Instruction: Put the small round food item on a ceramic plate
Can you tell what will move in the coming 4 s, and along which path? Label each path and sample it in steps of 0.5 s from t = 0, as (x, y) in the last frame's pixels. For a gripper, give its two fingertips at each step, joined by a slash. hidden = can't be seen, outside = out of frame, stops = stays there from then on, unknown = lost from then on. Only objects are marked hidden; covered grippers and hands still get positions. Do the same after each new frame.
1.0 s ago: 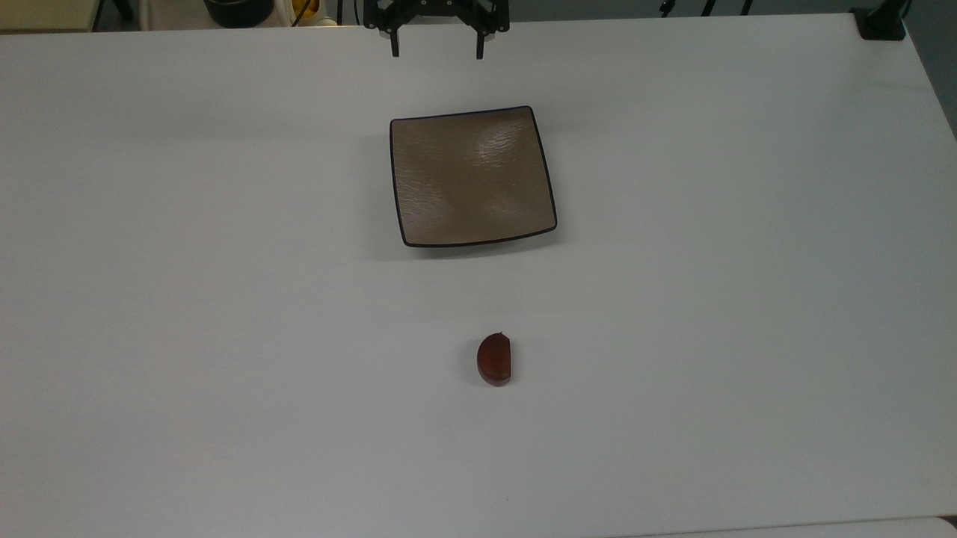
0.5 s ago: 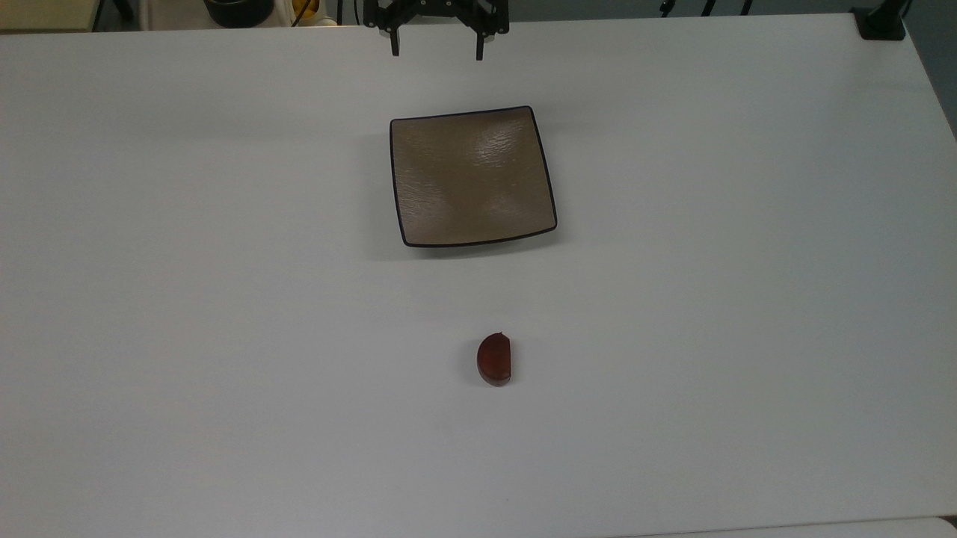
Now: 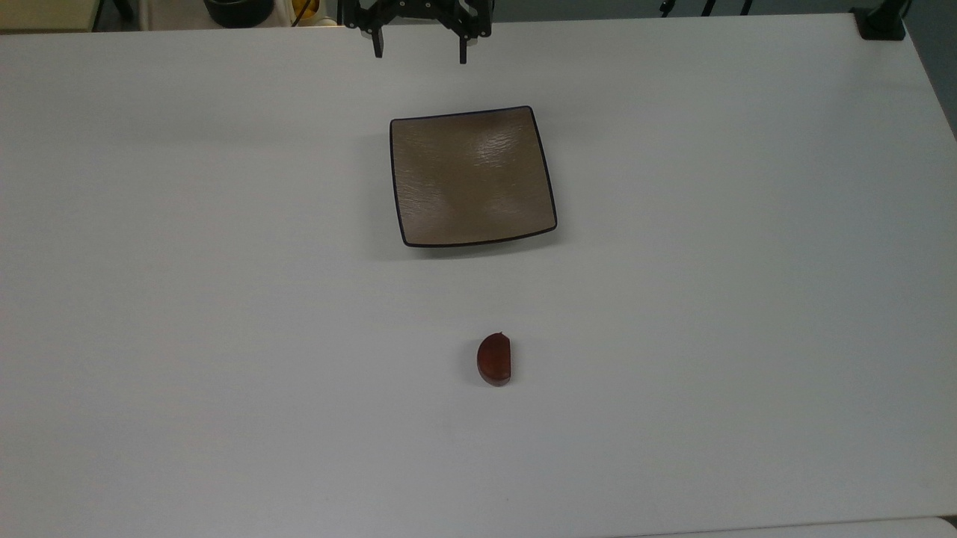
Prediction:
small reddish-brown food item: (495, 359) (495, 359) (495, 359) (496, 357) (500, 353) (496, 291) (494, 214) (489, 197) (484, 195)
gripper: (384, 55)/(459, 60) (414, 154)/(488, 165) (455, 285)/(525, 299) (474, 353)/(537, 364) (502, 363)/(518, 365) (493, 286)/(503, 286) (485, 196)/(500, 195) (463, 185)/(522, 180) (460, 146)/(530, 141)

